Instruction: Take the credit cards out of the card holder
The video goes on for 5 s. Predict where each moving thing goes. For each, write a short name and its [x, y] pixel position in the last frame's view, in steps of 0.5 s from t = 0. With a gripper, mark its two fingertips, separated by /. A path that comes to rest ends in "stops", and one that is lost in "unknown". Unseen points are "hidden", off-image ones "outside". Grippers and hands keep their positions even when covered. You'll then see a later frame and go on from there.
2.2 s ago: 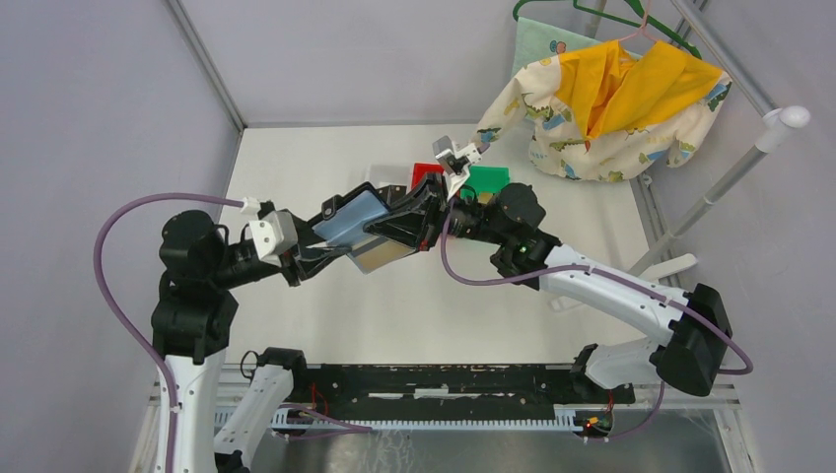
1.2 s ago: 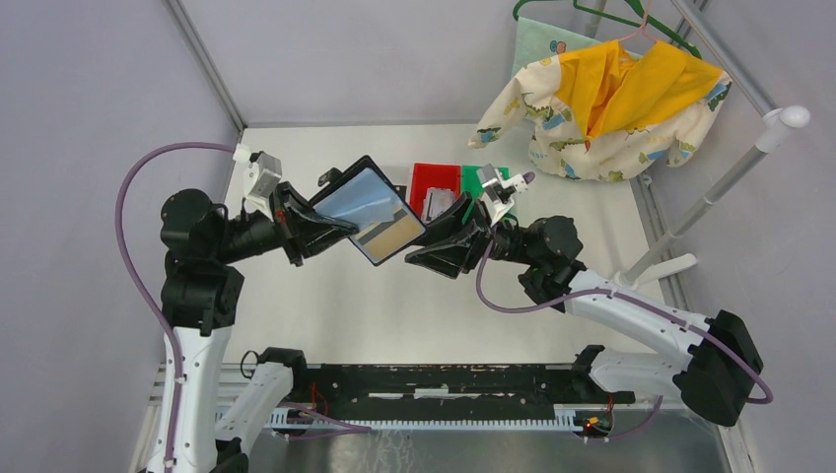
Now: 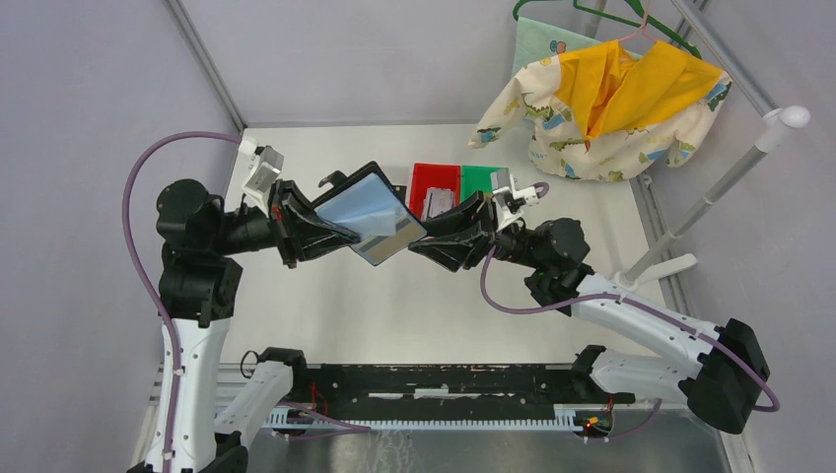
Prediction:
robot's right gripper: [410, 242]/[411, 226] [410, 236]/[411, 222] [406, 230]/[407, 216] [410, 230]/[411, 216] [412, 228]/[413, 213] [412, 227]/[412, 212] [414, 225]/[415, 211] [406, 231]/[406, 216] [399, 242]/[396, 223] [416, 262]/[411, 232] [412, 258]/[410, 236]

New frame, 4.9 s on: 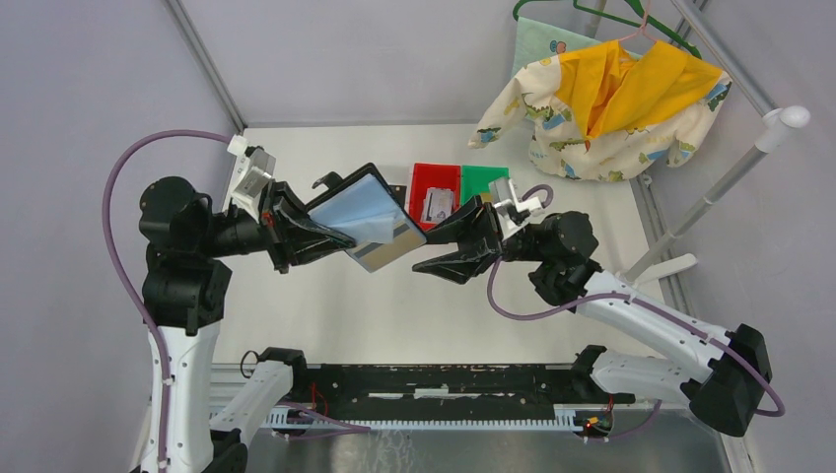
black card holder with clear sleeves: [367, 217] [367, 221] [367, 221] [365, 219] [363, 214] [361, 210] [361, 209] [356, 204] [353, 204] [356, 203] [360, 201]
robot's left gripper: [355, 238]/[355, 238] [354, 241]/[354, 242] [354, 241]/[354, 242] [354, 240]/[354, 241] [354, 240]/[354, 240] [354, 224]/[354, 225] [358, 220]/[358, 222] [359, 217]/[365, 239] [359, 228]/[360, 234] stops
robot's right gripper: [413, 263]/[410, 239] [414, 261]/[410, 228] [412, 257]/[408, 235] [411, 249]/[409, 237] [409, 237]/[408, 228] [411, 236]/[411, 236] [407, 235]/[407, 235] [401, 230]/[401, 230] [399, 228]/[399, 228] [401, 228]/[401, 226] [417, 226]/[417, 223]

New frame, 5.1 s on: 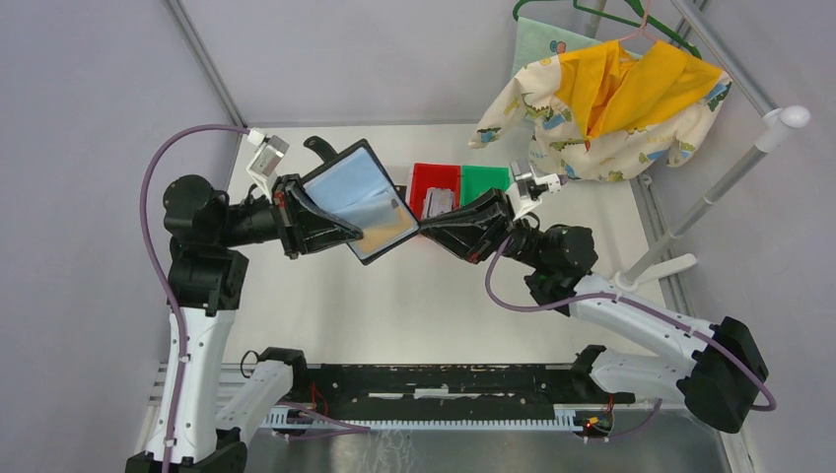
black card holder with clear sleeves: [361, 201] [361, 205] [358, 205] [357, 205] [354, 202] [351, 200] [350, 204] [354, 217] [377, 223] [376, 231] [380, 244]
robot's left gripper: [362, 231]/[362, 231] [361, 234]/[361, 234] [360, 234]/[360, 234] [359, 234]/[359, 234] [358, 233]/[358, 233] [357, 232]/[357, 232] [356, 235]/[356, 235] [358, 232]/[358, 247] [339, 216]/[357, 260] [333, 221]/[353, 257] [346, 237]/[346, 237]
robot's right gripper: [419, 225]/[419, 222] [424, 254]/[418, 228] [410, 235]/[408, 223] [408, 233]/[404, 219] [407, 229]/[405, 224] [404, 222]/[403, 218] [395, 223]/[392, 214] [375, 220]/[374, 218] [383, 201]/[383, 201] [371, 214]/[371, 214] [371, 229]/[371, 229]

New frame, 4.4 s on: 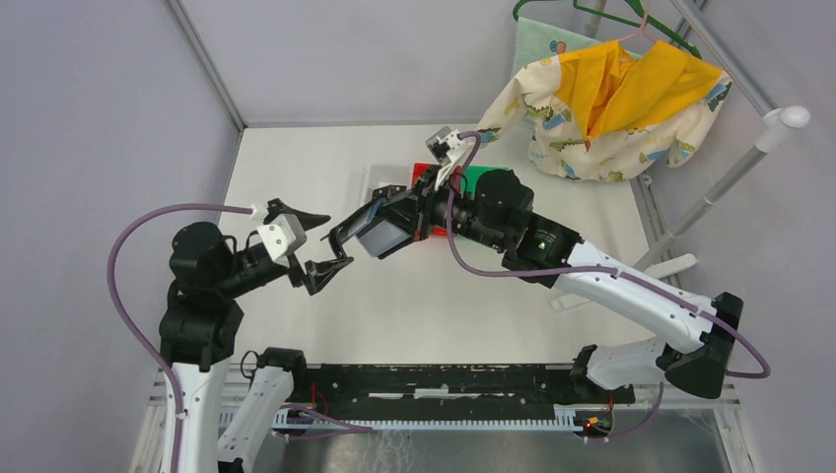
black card holder with clear sleeves: [375, 227] [379, 240] [383, 253] [385, 264] [384, 257] [385, 257] [390, 264] [395, 270] [398, 276] [390, 281] [385, 283]
robot's left gripper: [332, 218]/[353, 255] [342, 232]/[344, 235] [357, 255]/[357, 255] [360, 266]/[360, 266] [359, 262]/[359, 262] [360, 260]/[360, 261] [359, 261]/[359, 262] [354, 245]/[362, 267] [358, 256]/[360, 264] [362, 267]/[362, 273] [362, 275]/[362, 275]
robot's right gripper: [377, 206]/[377, 206] [368, 226]/[368, 226] [376, 239]/[384, 217] [376, 253]/[371, 233] [366, 238]/[365, 233] [369, 250]/[361, 225] [359, 242]/[356, 228] [367, 252]/[367, 252] [385, 254]/[385, 254] [373, 260]/[373, 260] [379, 272]/[375, 257]

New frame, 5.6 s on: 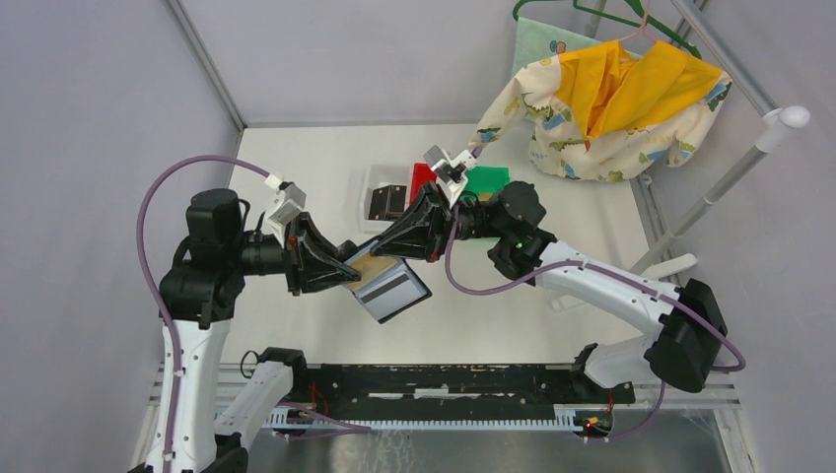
black card holder with clear sleeves: [385, 280] [376, 286] [378, 282] [374, 251] [369, 225] stops
robot's left gripper: [361, 266]/[361, 274] [361, 264]/[360, 274] [361, 264]/[361, 265] [360, 224]/[360, 224] [358, 206]/[359, 206] stops
robot's right gripper: [370, 249]/[370, 249] [359, 254]/[359, 254] [361, 251]/[360, 249] [399, 208]/[402, 180] [389, 238]/[392, 225] [381, 237]/[379, 226] [378, 230]/[370, 220] [366, 219]/[362, 215] [364, 216]/[364, 216] [367, 221]/[367, 221] [377, 217]/[377, 217]

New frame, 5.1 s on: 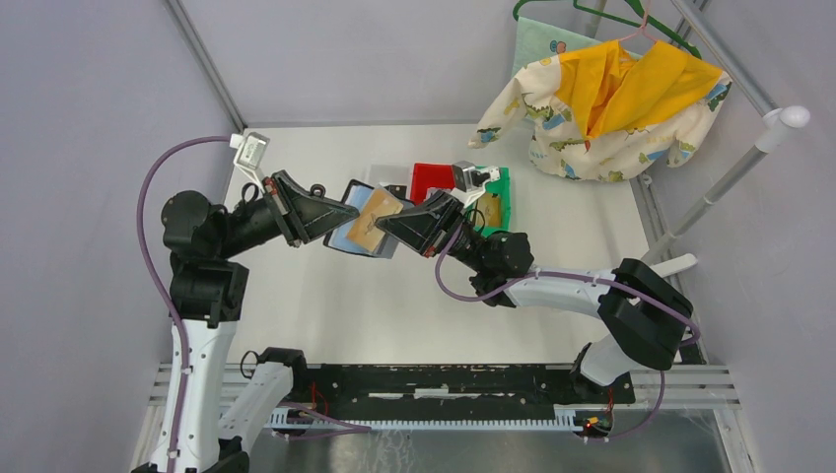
robot's left gripper: [358, 211]/[358, 211] [354, 211]/[355, 211] [354, 215]/[360, 221] [356, 225]/[358, 228] stops
robot's right gripper: [377, 217]/[377, 217] [371, 220]/[371, 220] [366, 221]/[366, 221] [364, 218]/[364, 218] [370, 219]/[369, 215] [382, 225]/[380, 222] [379, 236]/[375, 232] [378, 238]/[378, 238] [391, 240]/[388, 234] [386, 235]/[381, 227] [367, 234]/[366, 233]

